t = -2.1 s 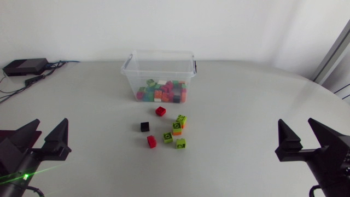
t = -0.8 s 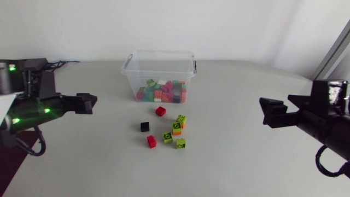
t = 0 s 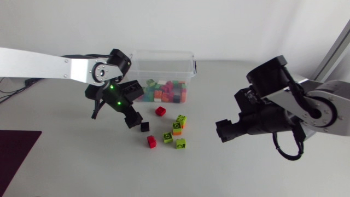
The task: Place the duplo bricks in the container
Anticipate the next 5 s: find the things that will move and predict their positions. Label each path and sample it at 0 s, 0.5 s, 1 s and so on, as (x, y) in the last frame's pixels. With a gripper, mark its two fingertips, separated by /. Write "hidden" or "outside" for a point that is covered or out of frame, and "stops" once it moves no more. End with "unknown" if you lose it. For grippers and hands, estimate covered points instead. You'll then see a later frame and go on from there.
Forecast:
black brick: (145, 127) (145, 127) (145, 121) (146, 108) (147, 90) (146, 70) (142, 61) (143, 72) (144, 83) (145, 84) hidden
lime green brick: (181, 143) (181, 143) (181, 143) (181, 143) (181, 143) (181, 144) (183, 139) (187, 125) (191, 112) (190, 71) (193, 50)
robot's left gripper: (130, 111)/(140, 127) (138, 117)/(141, 133) (143, 125)/(145, 136) (146, 121)/(147, 127) (147, 88)/(151, 95) (146, 71)/(151, 77) (142, 55)/(148, 60) (144, 57)/(151, 61) (139, 51)/(155, 58) (132, 89)/(142, 105) (145, 123)/(151, 144)
robot's right gripper: (216, 135)/(239, 127) (201, 143)/(223, 134) (195, 144)/(217, 134) (182, 148)/(204, 138) (176, 144)/(197, 136) (175, 148)/(194, 142) (176, 148)/(187, 145) (180, 146)/(188, 143) (187, 117)/(196, 115) (185, 74)/(194, 74) (188, 54)/(197, 54)

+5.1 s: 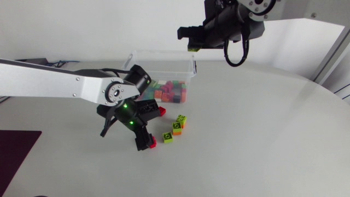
lime green brick: (194, 47) (188, 46) (184, 45) hidden (178, 94) stops
robot's left gripper: (145, 127)/(152, 148) (149, 134)/(154, 151) (149, 139)/(152, 149) (146, 127)/(149, 136) (144, 129)/(148, 147) (148, 133)/(151, 153) (150, 135)/(152, 146) (144, 136)/(145, 144) (145, 129)/(152, 142) (140, 135)/(152, 147) (143, 140)/(154, 151)
robot's right gripper: (188, 49)/(197, 50) (183, 44)/(192, 45) (176, 49)/(185, 50) (169, 60)/(176, 60) (166, 65)/(185, 63) (175, 58)/(199, 57) (183, 74)/(208, 71) (191, 112)/(211, 103) (197, 116)/(216, 108) (198, 120)/(217, 112) (199, 121)/(218, 113)

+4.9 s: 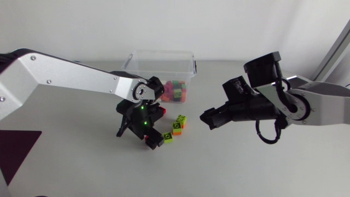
red brick: (149, 141) (150, 141) (152, 136) (153, 134) hidden (146, 70) (147, 72) (144, 82) (142, 91) hidden hidden
green and orange brick stack: (181, 121) (181, 121) (181, 121) (181, 121) (181, 121) (181, 121) (183, 115) (189, 102) (193, 83) (188, 62) (186, 54)
robot's left gripper: (142, 141)/(154, 152) (145, 141)/(154, 149) (147, 142)/(153, 148) (143, 121)/(149, 128) (139, 86)/(145, 92) (140, 68)/(146, 74) (146, 66)/(153, 71) (147, 51)/(156, 55) (135, 73)/(150, 82) (144, 111)/(156, 122) (153, 108)/(166, 116)
robot's right gripper: (199, 121)/(218, 113) (198, 123)/(217, 115) (194, 126)/(212, 117) (186, 129)/(201, 119) (182, 130)/(195, 118) (178, 126)/(186, 117) (182, 122)/(187, 117) (190, 114)/(194, 109) (189, 90)/(195, 86) (183, 66)/(190, 64) (183, 61)/(190, 59)

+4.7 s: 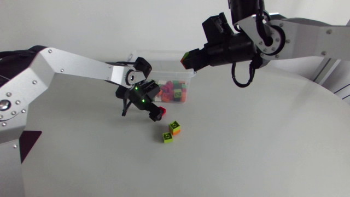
red brick: (160, 111) (160, 111) (160, 112) (152, 102) (142, 75) (141, 51) (149, 55) hidden hidden hidden hidden
green and orange brick stack: (186, 59) (186, 51) (182, 50) hidden (174, 89) (172, 90) (172, 90) hidden hidden hidden hidden
robot's left gripper: (149, 112)/(161, 122) (157, 111)/(168, 118) (158, 113)/(164, 117) (147, 105)/(153, 109) (138, 79)/(145, 83) (137, 55)/(145, 58) (145, 53)/(154, 56) (130, 62)/(146, 71) (117, 84)/(130, 98) (119, 96)/(130, 112) (135, 117)/(141, 138)
robot's right gripper: (183, 65)/(190, 62) (182, 55)/(189, 54) (178, 52)/(185, 51) (171, 56)/(177, 55) (166, 60)/(183, 57) (176, 73)/(196, 68) (174, 104)/(193, 96) (168, 124)/(185, 114) (168, 132)/(184, 121) (169, 130)/(185, 120) (173, 133)/(183, 126)

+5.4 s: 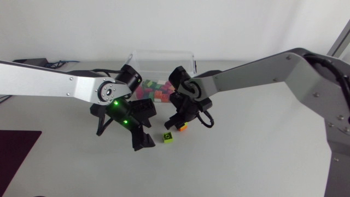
green and orange brick stack: (182, 125) (194, 106) (199, 88) (197, 70) (186, 63) (176, 58) (171, 71) (168, 88) (167, 92) stops
lime green brick: (167, 137) (168, 137) (168, 137) (166, 137) (156, 118) (144, 100) (142, 81) (141, 62) (151, 53) (147, 84) (146, 92)
robot's left gripper: (150, 129)/(154, 149) (165, 127)/(168, 147) (166, 131)/(169, 147) (167, 136)/(169, 144) (156, 118)/(158, 126) (142, 100)/(145, 107) (137, 83)/(141, 89) (139, 60)/(144, 64) (152, 54)/(158, 57) (143, 48)/(158, 55) (106, 38)/(129, 47)
robot's right gripper: (178, 128)/(184, 125) (190, 112)/(197, 109) (199, 89)/(206, 87) (193, 71)/(201, 69) (180, 68)/(187, 67) (172, 60)/(179, 59) (164, 60)/(171, 59) (164, 56)/(184, 53) (182, 64)/(203, 60) (198, 64)/(221, 59) (227, 64)/(254, 58)

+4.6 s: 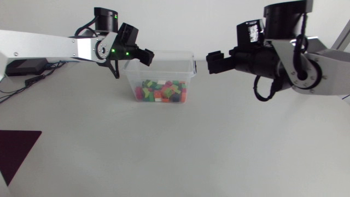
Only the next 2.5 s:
robot's left gripper: (139, 49)/(155, 57) (101, 39)/(124, 48) (74, 46)/(102, 57) (50, 58)/(82, 69) (40, 79)/(75, 91) (42, 105)/(76, 112)
robot's right gripper: (204, 61)/(228, 56) (231, 66)/(260, 60) (255, 69)/(289, 61) (277, 76)/(315, 69) (286, 94)/(326, 87) (278, 113)/(313, 110)

